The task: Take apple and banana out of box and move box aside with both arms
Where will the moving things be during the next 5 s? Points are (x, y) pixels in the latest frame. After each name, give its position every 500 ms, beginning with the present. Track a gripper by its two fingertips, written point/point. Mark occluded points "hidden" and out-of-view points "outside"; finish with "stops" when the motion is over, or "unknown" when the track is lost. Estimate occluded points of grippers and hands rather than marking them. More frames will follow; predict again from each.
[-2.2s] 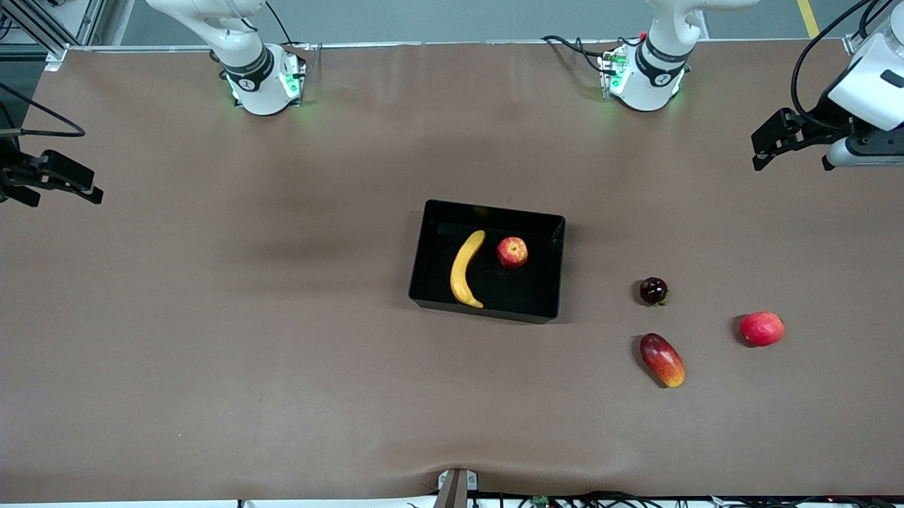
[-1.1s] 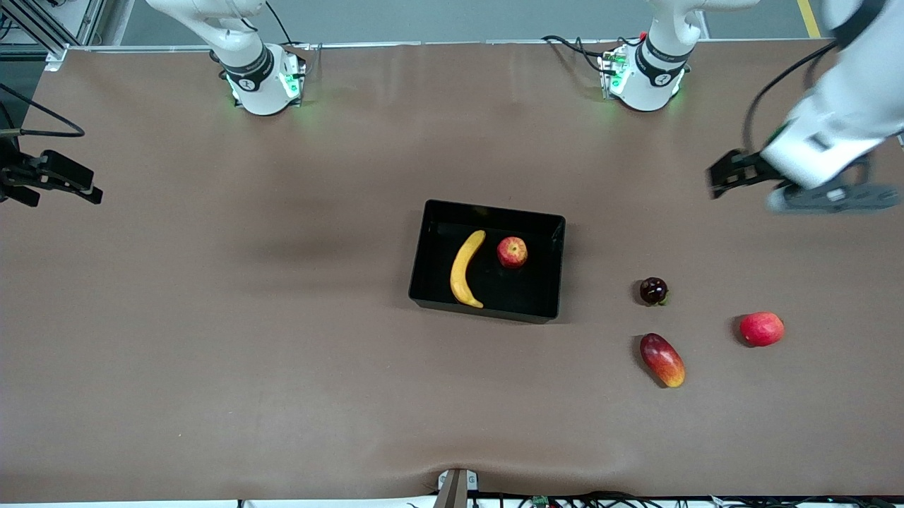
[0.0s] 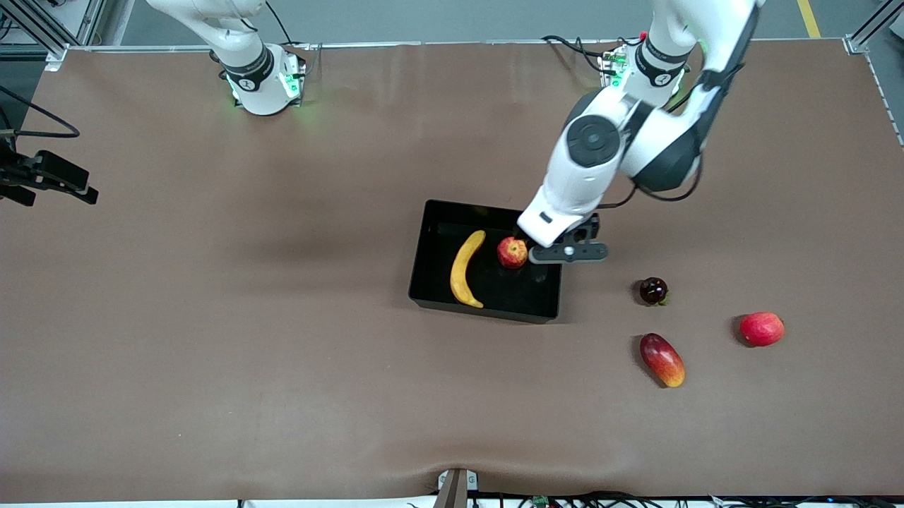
red-yellow apple: (513, 253) (513, 253) hidden (513, 253) (513, 253) hidden (613, 270) (679, 287) (710, 296) (718, 305) (717, 306)
robot's left gripper: (529, 242)/(572, 241) (501, 250)/(540, 245) (496, 259)/(533, 251) (493, 261)/(528, 253) (490, 260)/(515, 254) (521, 257)/(551, 250) (609, 270)/(641, 265) (682, 284)/(715, 287) (695, 301)/(726, 306) (711, 307)/(740, 313) (702, 309)/(730, 315)

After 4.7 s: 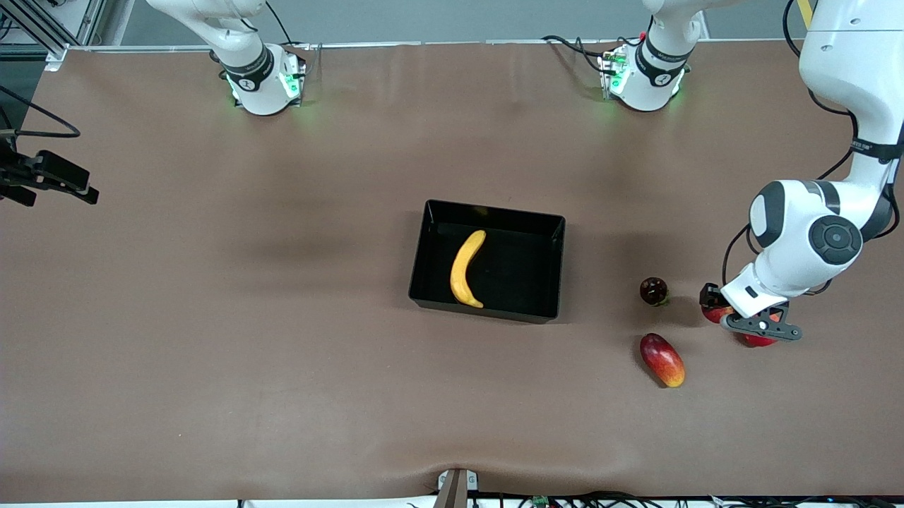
robot's left gripper: (707, 309)/(736, 315) (701, 310)/(729, 315) (701, 309)/(728, 314) (707, 311)/(749, 319) (670, 282)/(716, 293) (576, 254)/(620, 264) (492, 242)/(534, 249) (455, 245)/(493, 250) (450, 253)/(486, 258) (455, 257)/(478, 261) (461, 267)/(476, 269)
robot's right gripper: (35, 200)/(94, 198) (37, 201)/(95, 198) (37, 201)/(95, 199) (36, 201)/(94, 199) (35, 201)/(94, 199) (35, 201)/(94, 199) (35, 201)/(93, 199) (34, 201)/(92, 199) (34, 201)/(92, 199) (51, 221)/(107, 219) (94, 253)/(142, 251)

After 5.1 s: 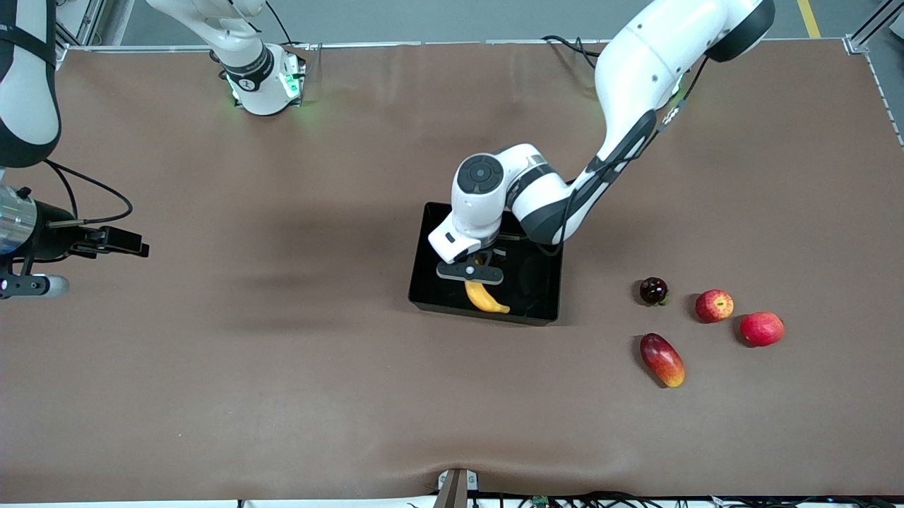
yellow banana: (480, 279) (524, 297) (586, 326) (650, 357) (714, 388) (718, 393) (716, 392) (716, 390) (713, 386) stops
black box: (487, 264) (487, 264) (487, 264) (487, 264) (487, 264) (487, 265) (481, 266) (427, 271) (335, 273) (238, 275) (189, 269)
robot's left gripper: (463, 267)/(478, 269) (498, 279)/(515, 280) (611, 325)/(629, 327) (682, 356)/(699, 359) (702, 379)/(719, 382) (696, 382)/(712, 384) (695, 381)/(711, 384) (696, 380)/(712, 383) (694, 378)/(709, 380) (695, 377)/(711, 379) (691, 370)/(710, 372)
robot's right gripper: (97, 253)/(145, 252) (195, 247)/(239, 251) (305, 261)/(349, 262) (391, 251)/(430, 259) (392, 253)/(425, 259) (415, 256)/(419, 257) (413, 254)/(415, 255) (359, 249)/(362, 249) (251, 249)/(253, 250) (128, 259)/(131, 259) (106, 263)/(108, 264)

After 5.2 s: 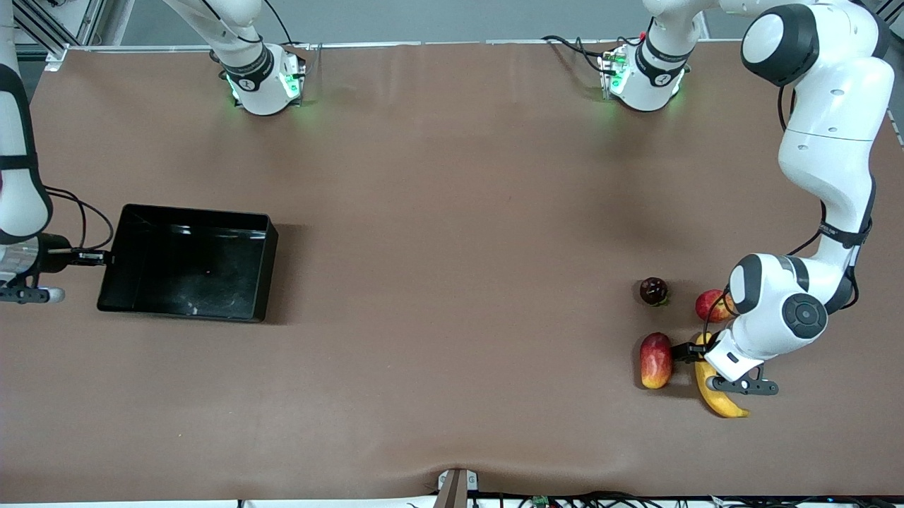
robot's left gripper: (683, 362)/(714, 364) (685, 358)/(724, 362) (713, 353)/(759, 357) (751, 322)/(807, 326) (775, 290)/(839, 293) (783, 228)/(852, 229) (768, 182)/(835, 184) (749, 153)/(816, 156) (761, 152)/(825, 153) (757, 152)/(821, 153) (751, 153)/(813, 155)
robot's right gripper: (116, 261)/(118, 261) (122, 258)/(128, 258) (78, 257)/(107, 254) outside/(40, 282) outside/(47, 285) (53, 227)/(116, 221) (66, 190)/(127, 186) (35, 207)/(100, 202) (56, 206)/(117, 199) (61, 196)/(121, 191) (51, 196)/(111, 193)

